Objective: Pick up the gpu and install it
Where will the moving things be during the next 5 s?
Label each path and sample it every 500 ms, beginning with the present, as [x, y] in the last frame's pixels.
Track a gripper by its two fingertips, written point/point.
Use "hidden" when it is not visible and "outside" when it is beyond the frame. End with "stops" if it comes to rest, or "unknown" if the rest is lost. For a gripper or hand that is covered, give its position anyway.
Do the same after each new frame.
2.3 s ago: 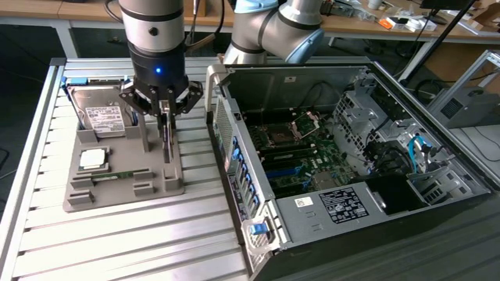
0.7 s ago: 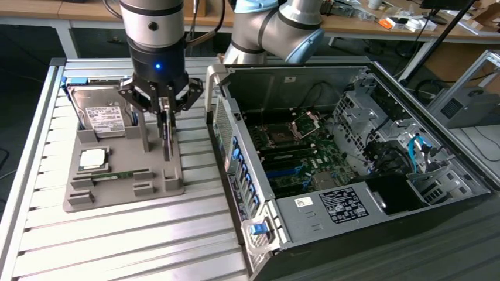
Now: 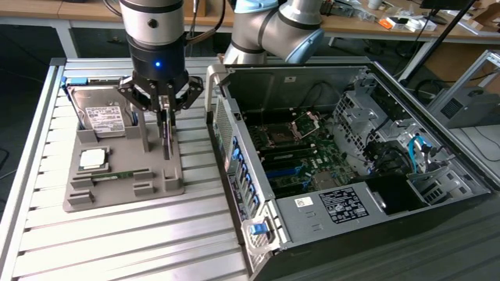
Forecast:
graphics card: [166, 131] [166, 130] [166, 129] [166, 127] [166, 125] [166, 123] [166, 120] [166, 119] [166, 118] stops
gripper: [171, 121]/[161, 121] [171, 120]/[161, 121] [171, 118]/[161, 119] [171, 116]/[161, 116] [171, 115]/[160, 115] [170, 113]/[160, 113] [170, 111]/[160, 112] [170, 110]/[160, 110] stops

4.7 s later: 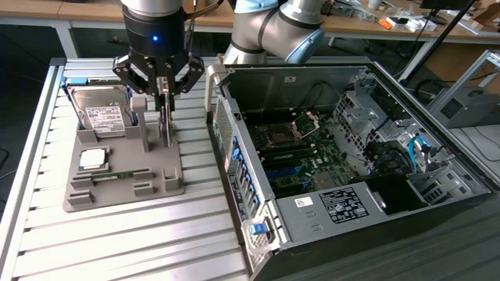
graphics card: [165, 116] [165, 114] [165, 113] [165, 112] [165, 110] [165, 109] [165, 108] [165, 106] [164, 104] stops
gripper: [170, 107]/[160, 107] [170, 105]/[160, 106] [170, 104]/[159, 104] [170, 103]/[159, 103] [170, 102]/[159, 102] [170, 101]/[159, 101] [170, 100]/[159, 100] [170, 98]/[159, 98] [170, 97]/[159, 97] stops

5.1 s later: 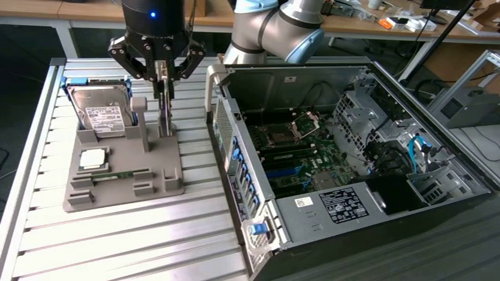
graphics card: [164, 101] [164, 100] [164, 98] [164, 97] [164, 96] [164, 94] [163, 93] [163, 92] [163, 90] stops
gripper: [169, 94]/[158, 94] [169, 92]/[158, 92] [169, 91]/[158, 91] [169, 90]/[158, 90] [169, 88]/[158, 89] [169, 87]/[158, 87] [169, 86]/[158, 86] [169, 85]/[158, 85] stops

